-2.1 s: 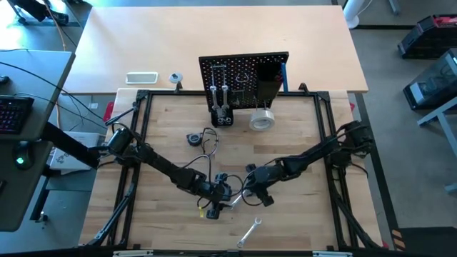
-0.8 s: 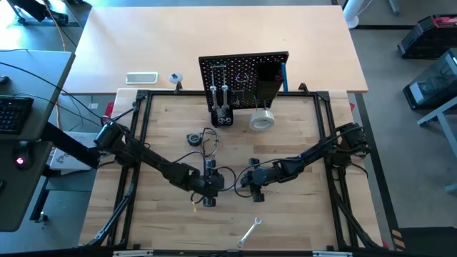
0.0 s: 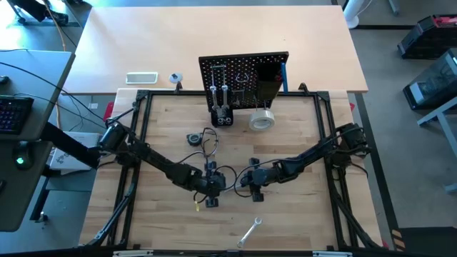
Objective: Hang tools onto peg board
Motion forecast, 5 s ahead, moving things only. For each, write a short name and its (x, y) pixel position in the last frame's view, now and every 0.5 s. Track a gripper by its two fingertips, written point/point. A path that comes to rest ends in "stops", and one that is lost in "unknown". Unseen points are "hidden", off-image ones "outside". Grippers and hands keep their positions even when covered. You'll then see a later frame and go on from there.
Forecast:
small silver wrench: (233, 188) (233, 188) (234, 188) (235, 188) (235, 188) (235, 188) (234, 187) (246, 182) (259, 163) (256, 137) (253, 128)
robot's left gripper: (224, 182)/(225, 188) (224, 183)/(224, 189) (223, 183)/(224, 189) (224, 183)/(224, 189) (224, 182)/(225, 188) (225, 182)/(225, 188) (225, 182)/(226, 188) (217, 168)/(218, 174) (208, 161)/(209, 167) (211, 166)/(212, 172) (215, 158)/(216, 164)
robot's right gripper: (244, 183)/(243, 183) (243, 183)/(243, 183) (244, 186)/(244, 183) (245, 187)/(244, 180) (245, 187)/(243, 180) (244, 188)/(243, 183) (244, 185)/(244, 184) (250, 178)/(250, 176) (257, 156)/(258, 155) (253, 132)/(254, 131) (247, 129)/(248, 128)

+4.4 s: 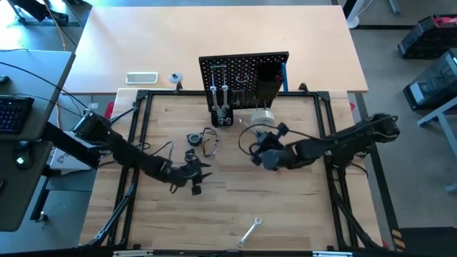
small silver wrench: (257, 139) (253, 130) (250, 121) (245, 113) (238, 110) (242, 111) (243, 112) (243, 114) (242, 112) (241, 109) (241, 107)
robot's left gripper: (212, 166)/(213, 173) (213, 157)/(214, 164) (216, 169)/(216, 175) (214, 178)/(213, 184) (211, 184)/(208, 190) stops
robot's right gripper: (255, 135)/(256, 134) (247, 130)/(248, 129) (244, 129)/(245, 129) (244, 121)/(246, 121) (235, 119)/(236, 119) (238, 118)/(239, 118) (236, 119)/(237, 119) (238, 120)/(239, 120) (237, 118)/(238, 119) (236, 117)/(238, 118) (236, 114)/(237, 114)

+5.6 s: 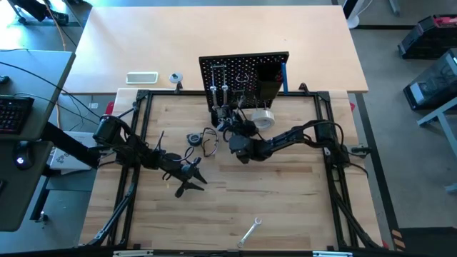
large silver wrench: (249, 233) (249, 233) (249, 233) (249, 233) (249, 233) (249, 233) (249, 233) (249, 231) (246, 222) (240, 203) (236, 192)
robot's left gripper: (207, 185)/(204, 190) (207, 185)/(204, 190) (206, 187)/(203, 192) (201, 194)/(197, 199) (204, 190)/(201, 195) (210, 186)/(208, 192) (215, 183)/(214, 189) (220, 191)/(218, 197) (226, 203)/(224, 209) (224, 198)/(223, 204) (227, 188)/(226, 194)
robot's right gripper: (235, 113)/(236, 113) (232, 115)/(237, 116) (229, 130)/(235, 130) (211, 192)/(215, 186) (243, 222)/(244, 214) (257, 227)/(255, 219) (259, 226)/(256, 218) (257, 229)/(253, 223) (251, 213)/(251, 212) (246, 194)/(246, 194) (244, 186)/(244, 186)

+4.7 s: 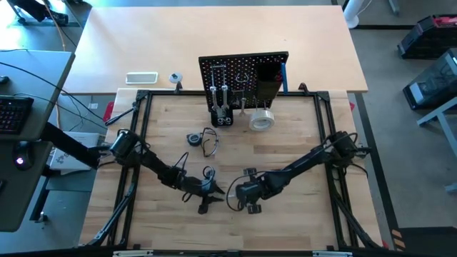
large silver wrench: (238, 195) (235, 191) (231, 186) (231, 186) (231, 186) (231, 185) (231, 184) (231, 183) (232, 182) (234, 174) (235, 155)
robot's left gripper: (225, 195)/(224, 201) (224, 184)/(224, 190) (222, 182)/(222, 186) (220, 183)/(220, 184) (220, 184)/(220, 184) (220, 184)/(220, 184) (219, 184)/(219, 184) (220, 184)/(220, 184) (220, 184)/(220, 184) (211, 162)/(211, 165) (203, 161)/(203, 163)
robot's right gripper: (245, 190)/(245, 190) (244, 185)/(244, 185) (244, 183)/(244, 183) (243, 185)/(243, 184) (242, 186)/(243, 181) (242, 186)/(243, 181) (240, 186)/(240, 182) (242, 183)/(242, 182) (244, 185)/(244, 184) (246, 177)/(246, 176) (248, 158)/(249, 157)

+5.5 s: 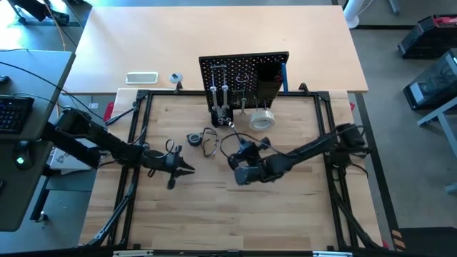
large silver wrench: (237, 136) (234, 129) (231, 119) (230, 107) (229, 105) (228, 100) (227, 94) (225, 89) stops
robot's right gripper: (239, 141)/(240, 140) (236, 132)/(237, 131) (233, 123)/(234, 122) (232, 111)/(234, 110) (232, 108)/(234, 107) (233, 104)/(235, 103) (233, 98)/(235, 97) (233, 93)/(235, 93) (231, 95)/(234, 93) (231, 100)/(238, 97) (232, 114)/(240, 110)

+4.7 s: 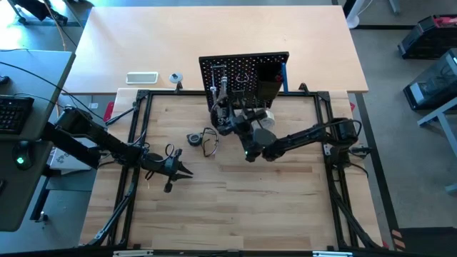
tape measure: (194, 139) (194, 139) (194, 139) (195, 140) (195, 141) (196, 142) (199, 153) (195, 178) (186, 190) (184, 194) (184, 194)
robot's left gripper: (193, 175)/(193, 178) (192, 175)/(191, 178) (193, 171)/(192, 174) (196, 153)/(197, 160) (195, 137)/(197, 148) (195, 140)/(196, 150) (197, 153)/(197, 162) (193, 177)/(190, 186) (186, 190)/(180, 198) (190, 189)/(184, 197) (194, 178)/(193, 188)
robot's right gripper: (232, 105)/(239, 101) (232, 123)/(240, 118) (232, 145)/(239, 140) (233, 158)/(239, 152) (232, 161)/(238, 155) stops

